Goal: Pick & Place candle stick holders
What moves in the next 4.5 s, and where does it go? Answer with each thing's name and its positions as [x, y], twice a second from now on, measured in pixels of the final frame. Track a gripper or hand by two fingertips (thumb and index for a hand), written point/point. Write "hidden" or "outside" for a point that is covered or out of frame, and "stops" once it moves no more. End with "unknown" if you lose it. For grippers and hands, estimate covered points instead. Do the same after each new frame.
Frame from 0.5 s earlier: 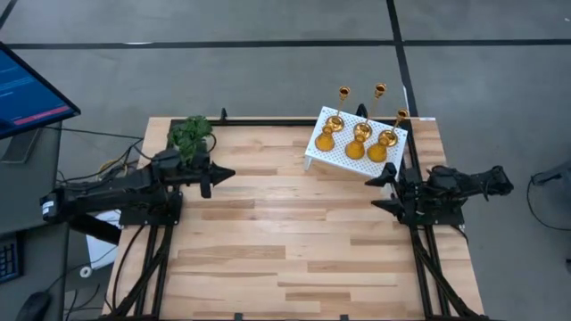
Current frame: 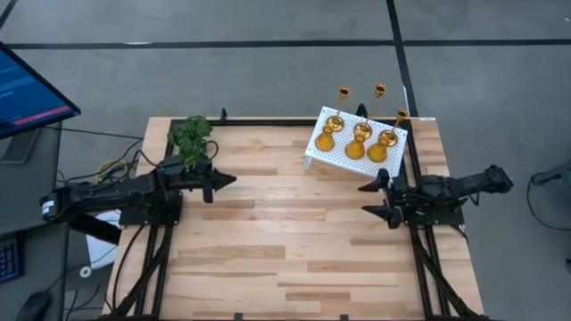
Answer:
right gripper: [361, 208]/[358, 189] [360, 207]/[357, 190] [359, 206]/[356, 191] [358, 205]/[357, 196] [358, 203]/[358, 202] stops
human hand: outside outside outside outside outside outside outside [3, 305]/[22, 297] [3, 318]/[20, 302] [4, 319]/[20, 307]

